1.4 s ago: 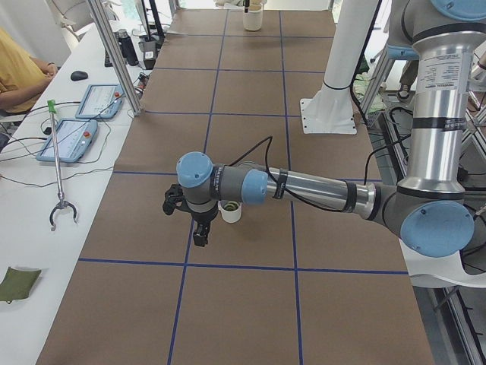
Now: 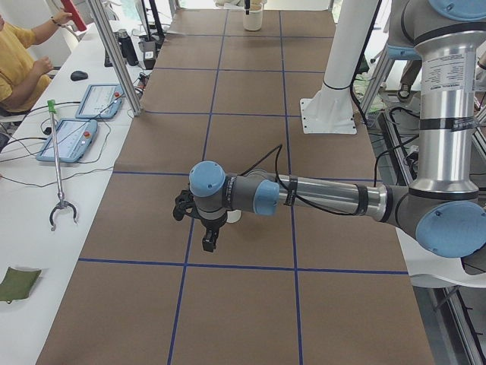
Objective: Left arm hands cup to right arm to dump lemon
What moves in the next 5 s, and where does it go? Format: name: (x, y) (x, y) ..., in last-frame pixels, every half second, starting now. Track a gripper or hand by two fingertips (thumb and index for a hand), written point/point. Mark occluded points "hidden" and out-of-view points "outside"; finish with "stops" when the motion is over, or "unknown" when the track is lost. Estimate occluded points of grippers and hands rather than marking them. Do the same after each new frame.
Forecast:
white cup: (231, 211) (231, 211) (231, 211) (231, 211) (231, 211) (232, 212) (230, 200) (225, 166) (219, 132) (215, 103) (215, 92)
red bottle: (74, 14) (62, 30) (50, 46) (38, 62) (37, 65) (38, 66) (34, 63) (22, 53) (11, 43) (2, 36) hidden
hand on the right: (65, 11)/(72, 14) (53, 22)/(60, 23) (41, 34)/(49, 32) (29, 45)/(37, 41) (28, 46)/(37, 43) (28, 46)/(39, 45) (29, 47)/(40, 46) (31, 50)/(41, 49) (34, 53)/(43, 51) (37, 56)/(45, 54) (44, 61)/(52, 59)
robot's left gripper: (212, 248)/(221, 223) (216, 233)/(224, 211) (223, 230)/(229, 208) (223, 226)/(228, 204) (227, 226)/(233, 205) (229, 224)/(233, 208) (228, 211)/(229, 210) (218, 172)/(218, 171) (213, 128)/(213, 127) (220, 100)/(219, 99) (223, 84)/(222, 84)
robot's right gripper: (248, 15)/(247, 10) (247, 15)/(246, 9) (247, 15)/(246, 10) (248, 17)/(246, 12) (248, 17)/(246, 12) (248, 18)/(246, 12) (248, 18)/(246, 12) (244, 18)/(241, 13) (239, 18)/(235, 13) (230, 24)/(226, 20) (222, 34)/(218, 29)

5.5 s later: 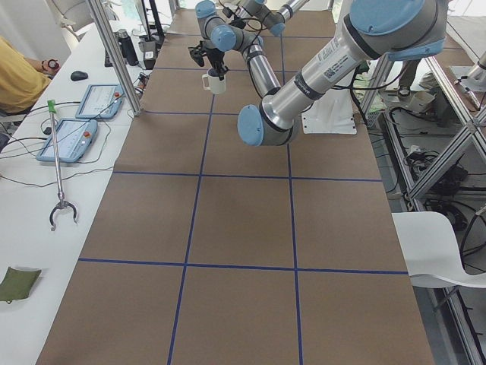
white cup: (216, 81) (216, 82) (217, 80) (219, 77) (221, 75) (222, 74) (224, 74) (225, 73) (226, 71) stops
robot's left gripper: (222, 81)/(222, 80) (223, 79)/(223, 79) (222, 78)/(222, 78) (223, 73)/(222, 73) (228, 72)/(227, 72) (231, 71)/(230, 71) (232, 70)/(231, 70) (234, 68)/(233, 68) (235, 67)/(234, 67) stops
robot's right gripper: (224, 49)/(219, 42) (231, 64)/(225, 56) (237, 75)/(232, 66) (239, 81)/(234, 71) (238, 81)/(233, 71) (237, 80)/(232, 70) (235, 79)/(231, 69) stops

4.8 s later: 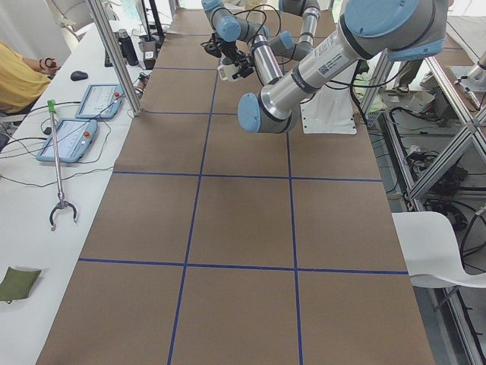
white cup: (229, 70) (226, 67) (223, 65) (221, 62) hidden (232, 17) (234, 11) (237, 5) hidden hidden hidden
hand on the right: (48, 63)/(56, 62) (48, 63)/(56, 63) (47, 64)/(56, 63) (47, 64)/(55, 63) (47, 64)/(55, 63) (47, 64)/(55, 63) (47, 64)/(55, 63) (47, 64)/(55, 63) (39, 59)/(48, 58) (26, 51)/(35, 50) (25, 52)/(35, 51)
robot's left gripper: (238, 66)/(237, 66) (238, 67)/(236, 66) (234, 63)/(221, 56) (222, 65)/(209, 56) (219, 75)/(206, 65) (216, 81)/(204, 71) (215, 83)/(203, 73) (215, 82)/(203, 72) (216, 77)/(204, 67) (216, 75)/(205, 65) (217, 71)/(206, 60)
robot's right gripper: (233, 77)/(230, 68) (232, 77)/(229, 69) (230, 76)/(227, 67) (222, 65)/(220, 56) (222, 44)/(221, 36) (233, 28)/(232, 21) (238, 15)/(238, 13) (240, 3)/(242, 8) outside/(246, 4) outside/(246, 3) outside/(248, 2)

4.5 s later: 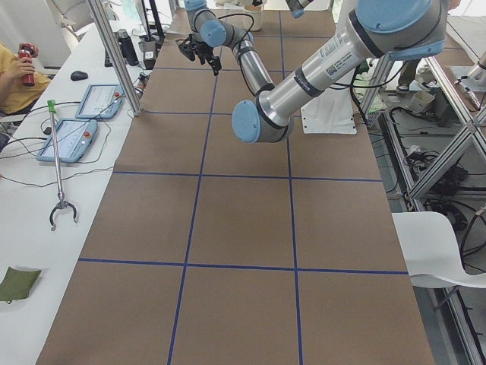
red bottle: (27, 67) (28, 68) (29, 70) (29, 71) (32, 65) (36, 61) (40, 65) (42, 62) (42, 53) hidden hidden
hand on the left: (24, 59)/(33, 61) (25, 60)/(34, 62) (26, 62)/(35, 64) (27, 64)/(36, 65) (32, 59)/(40, 61) (38, 56)/(45, 59) (45, 64)/(51, 67) (46, 66)/(54, 69) (39, 62)/(51, 64) (48, 58)/(59, 61) (63, 56)/(69, 61)
hand on the right: (25, 50)/(35, 49) (25, 52)/(35, 51) (26, 53)/(35, 53) (26, 55)/(36, 55) (27, 50)/(36, 48) (28, 46)/(37, 43) (33, 52)/(42, 51) (36, 52)/(46, 52) (36, 48)/(49, 47) (59, 26)/(69, 26) (101, 6)/(107, 7)
robot's left gripper: (216, 75)/(205, 65) (217, 70)/(206, 60) (217, 67)/(205, 56) (216, 64)/(204, 52) (215, 64)/(203, 52) (214, 64)/(203, 53) (214, 64)/(203, 53) (216, 66)/(205, 54) (216, 69)/(205, 58) (212, 71)/(201, 59) (210, 73)/(200, 60)
robot's right gripper: outside/(247, 3) outside/(248, 2) outside outside outside outside outside outside outside/(229, 2) (210, 12)/(216, 24) (207, 43)/(210, 46)

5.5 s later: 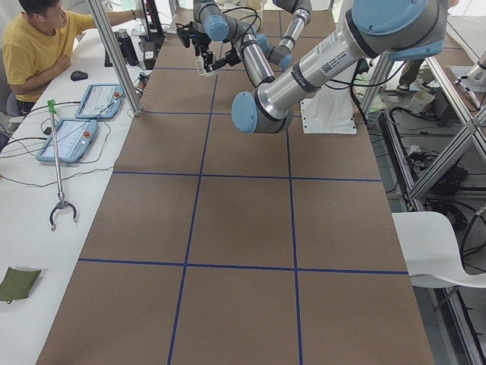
white cup: (208, 65) (212, 69) (216, 72) (220, 75) stops
hand on the left: (65, 56)/(71, 62) (65, 56)/(70, 62) (64, 56)/(70, 62) (63, 56)/(69, 62) (59, 61)/(65, 66) (55, 66)/(61, 70) (51, 71)/(56, 74) stops
hand on the right: (141, 11)/(148, 13) (138, 15)/(145, 15) (135, 19)/(142, 17) (132, 23)/(139, 20) (108, 36)/(115, 34) (83, 50)/(89, 51) (57, 64)/(63, 67) (51, 67)/(58, 70) stops
robot's left gripper: (206, 70)/(198, 58) (212, 66)/(207, 55) (218, 70)/(216, 61) (227, 71)/(224, 59) (224, 72)/(219, 61) (224, 72)/(219, 61) (224, 75)/(220, 65) (224, 75)/(221, 66) (226, 75)/(223, 67) (227, 75)/(224, 68) (226, 73)/(225, 70)
robot's right gripper: (206, 69)/(210, 67) (215, 81)/(216, 74) (220, 83)/(220, 74) stops

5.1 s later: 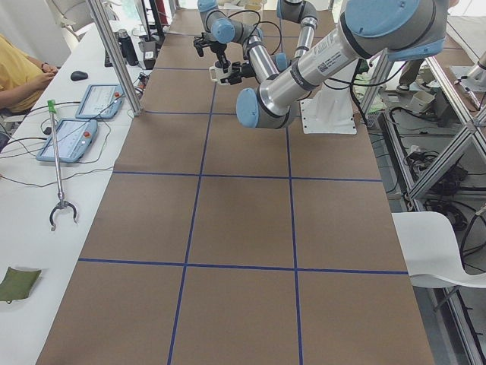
white cup: (222, 74) (222, 72) (222, 70) (221, 80) (220, 94) (223, 133) (226, 171) (228, 194) (227, 203) stops
robot's left gripper: (226, 73)/(225, 71) (226, 72)/(226, 72) (226, 69)/(226, 68) (221, 64)/(220, 64) (223, 95)/(223, 95) (227, 142)/(227, 142) (227, 181)/(227, 180) (226, 197)/(226, 196) (227, 207)/(228, 200) (212, 214)/(218, 193) (202, 229)/(208, 206)
robot's right gripper: (221, 80)/(222, 71) (221, 80)/(221, 71) (223, 83)/(222, 72) (222, 87)/(222, 76) (213, 79)/(212, 71) (207, 64)/(205, 57) (206, 44)/(203, 39) (207, 35)/(204, 31) (208, 35)/(205, 30) (210, 29)/(207, 25) (216, 17)/(212, 12)

